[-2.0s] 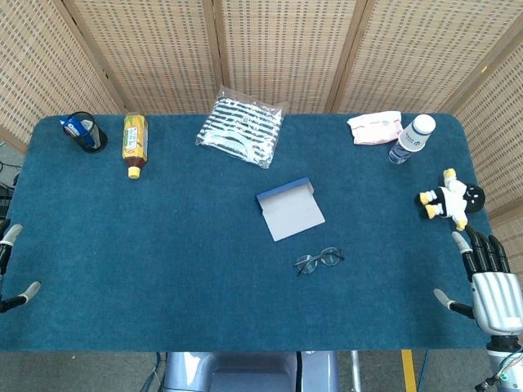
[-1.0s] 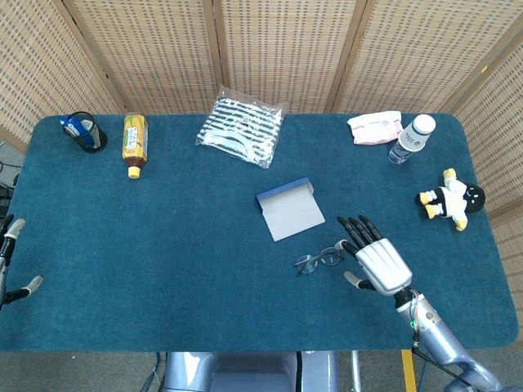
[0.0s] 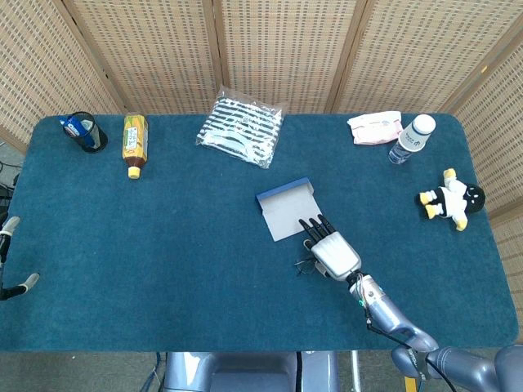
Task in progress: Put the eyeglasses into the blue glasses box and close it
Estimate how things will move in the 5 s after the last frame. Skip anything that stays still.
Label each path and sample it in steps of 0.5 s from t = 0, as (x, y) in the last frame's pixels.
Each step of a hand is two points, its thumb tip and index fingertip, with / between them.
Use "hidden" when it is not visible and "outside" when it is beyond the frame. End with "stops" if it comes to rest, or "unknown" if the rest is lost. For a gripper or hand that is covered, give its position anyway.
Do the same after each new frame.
eyeglasses: (320, 261) (319, 260) (319, 258) (317, 247) (307, 222) (297, 205) stops
left robot hand: (37, 275)/(18, 218) (36, 274)/(16, 217) (35, 274)/(13, 216) (34, 273)/(11, 215) (32, 271)/(8, 214) (28, 268)/(3, 212) (25, 266)/(0, 211) (24, 265)/(0, 210) (23, 266)/(0, 210) (24, 268)/(0, 211) (27, 267)/(2, 211)
right robot hand: (315, 263)/(306, 245) (314, 261)/(306, 248) (313, 260)/(306, 249) (310, 250)/(303, 238) (300, 225)/(292, 211) (286, 211)/(278, 196) (276, 213)/(269, 198) (278, 212)/(270, 194) (275, 214)/(261, 172) (274, 215)/(255, 176) (272, 216)/(253, 181)

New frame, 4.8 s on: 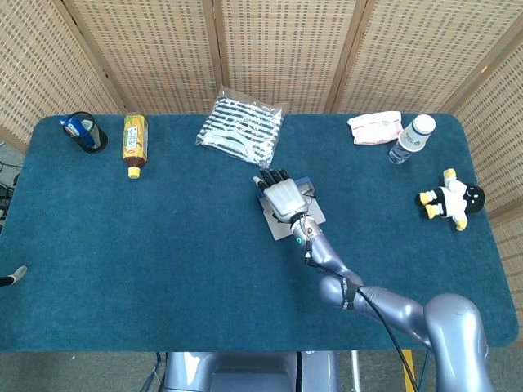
eyeglasses: (294, 203) (295, 203) (303, 205) (318, 216) (324, 229) (320, 248) (317, 262) stops
blue glasses box: (291, 208) (291, 208) (299, 210) (315, 218) (321, 231) (317, 250) (315, 263) stops
left robot hand: (26, 267)/(1, 211) (29, 267)/(5, 211) (32, 269)/(10, 213) (37, 272)/(17, 216) (40, 275)/(21, 218) (41, 276)/(24, 219) stops
right robot hand: (274, 216)/(254, 178) (268, 217)/(250, 186) (277, 215)/(269, 191) (313, 215)/(307, 192) (329, 225)/(324, 202) (328, 243)/(320, 220) (328, 257)/(317, 232) (326, 264)/(302, 222) (335, 296)/(315, 266) (328, 300)/(310, 275) (323, 295)/(306, 273)

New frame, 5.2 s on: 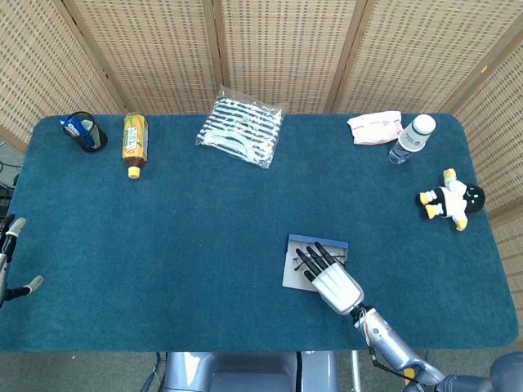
eyeglasses: (319, 263) (319, 262) (318, 260) (316, 254) (315, 253) (314, 254) (312, 255) (311, 261) (312, 267) (310, 266) (307, 261)
blue glasses box: (315, 265) (315, 265) (315, 261) (313, 252) (313, 250) (312, 249) (311, 251) (312, 263) (312, 272) (309, 271) (306, 263)
right robot hand: (321, 293)/(305, 272) (321, 294)/(305, 274) (321, 292)/(306, 272) (321, 284)/(307, 265) (321, 277)/(308, 259) (321, 276)/(310, 258) (321, 276)/(310, 260) (325, 285)/(314, 269) (328, 292)/(317, 277) (326, 286)/(316, 272) (322, 278)/(313, 263)

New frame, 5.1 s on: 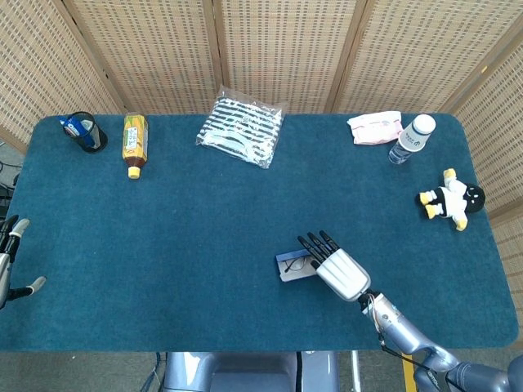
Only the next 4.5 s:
eyeglasses: (306, 261) (303, 258) (297, 247) (293, 242) (291, 237) hidden hidden hidden hidden hidden
blue glasses box: (306, 262) (300, 258) (295, 248) (292, 240) (289, 234) stops
right robot hand: (322, 277)/(312, 262) (316, 268)/(305, 254) (311, 260)/(301, 247) (306, 251)/(296, 237) (301, 243)/(291, 229) (297, 240)/(284, 216) (295, 242)/(273, 200) (294, 253)/(267, 211) (298, 257)/(274, 219) (294, 246)/(279, 219)

